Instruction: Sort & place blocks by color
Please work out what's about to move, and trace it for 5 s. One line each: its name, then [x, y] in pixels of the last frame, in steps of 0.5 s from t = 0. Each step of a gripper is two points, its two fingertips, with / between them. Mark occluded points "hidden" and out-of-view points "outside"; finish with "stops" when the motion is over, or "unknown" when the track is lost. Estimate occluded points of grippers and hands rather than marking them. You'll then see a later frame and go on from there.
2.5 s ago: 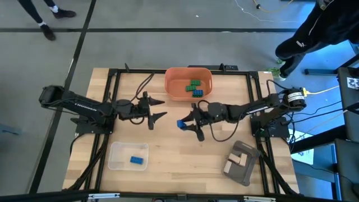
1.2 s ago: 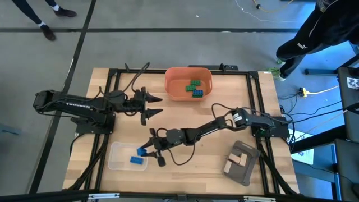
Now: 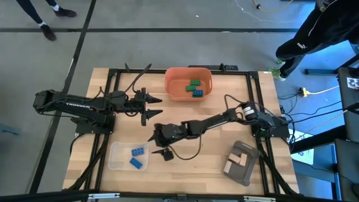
robot's left gripper: [162, 101]/[163, 110] [162, 101]/[163, 110] [162, 101]/[163, 111] [158, 85]/[162, 93] [158, 74]/[160, 81] [161, 73]/[162, 76] stops
robot's right gripper: [151, 153]/[148, 142] [180, 142]/[179, 130] [194, 151]/[190, 138] [192, 106]/[199, 96] [196, 78]/[202, 69] [195, 70]/[202, 68] [190, 85]/[199, 84] [192, 92]/[200, 88] [191, 95]/[196, 87] [194, 99]/[199, 92] [196, 96]/[198, 93]

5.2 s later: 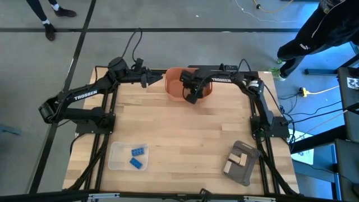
green block: hidden hidden [190, 88] [188, 88] [184, 88] [180, 88] [176, 88] stops
green block: [198, 96] [174, 93] stops
robot's right gripper: [196, 94]/[196, 93] [190, 85]/[190, 85] [197, 97]/[200, 89] [198, 96]/[201, 88] [197, 96]/[199, 88] [198, 97]/[199, 90] [196, 91]/[196, 91] [188, 88]/[188, 88] [186, 84]/[186, 84] [186, 88]/[190, 82] [186, 90]/[192, 82]

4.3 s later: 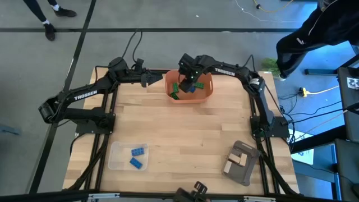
blue block: [191, 89] [191, 88] hidden hidden hidden [189, 80] [194, 86] [191, 92] [184, 96] [183, 95] [177, 92]
robot's left gripper: [162, 75]/[163, 77] [162, 75]/[163, 77] [162, 75]/[163, 77] [162, 75]/[163, 77] [162, 75]/[163, 77] [163, 77]/[163, 80] [165, 74]/[167, 82] [170, 84]/[171, 92] [184, 90]/[185, 99] [185, 93]/[185, 101] [185, 95]/[185, 99]
robot's right gripper: [185, 85]/[187, 83] [186, 90]/[192, 83] [187, 92]/[193, 85] [189, 91]/[192, 88] [188, 87]/[191, 84] [188, 84]/[190, 80] [194, 89]/[194, 86] [190, 98]/[190, 94] [185, 101]/[185, 96] stops

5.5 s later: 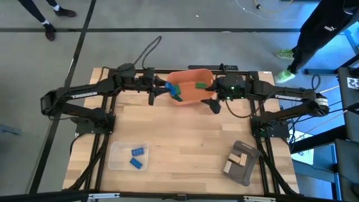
blue block: [171, 89] [163, 91] [162, 93] [146, 122] [134, 144] [128, 154] [126, 156] stops
robot's left gripper: [171, 85]/[171, 89] [164, 88]/[164, 91] [162, 88]/[162, 92] [151, 116]/[151, 120] [133, 147]/[133, 152] [129, 150]/[128, 156] [129, 149]/[128, 157] [149, 94]/[151, 101] [155, 88]/[155, 88] [154, 91]/[154, 91] [148, 94]/[148, 94]
robot's right gripper: [201, 101]/[205, 90] [209, 96]/[212, 88] stops

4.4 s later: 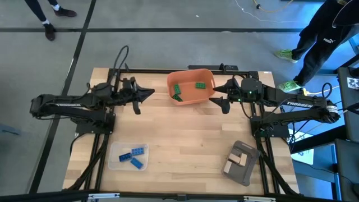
robot's left gripper: [155, 90]/[155, 90] [148, 92]/[148, 92] [142, 101]/[142, 101] [143, 110]/[143, 110] stops
robot's right gripper: [209, 99]/[213, 90] [209, 99]/[213, 90] [209, 100]/[213, 90] [209, 100]/[212, 92] [209, 100]/[212, 92] [217, 97]/[217, 95] [222, 110]/[222, 110] [229, 110]/[229, 110] [226, 104]/[226, 104] stops

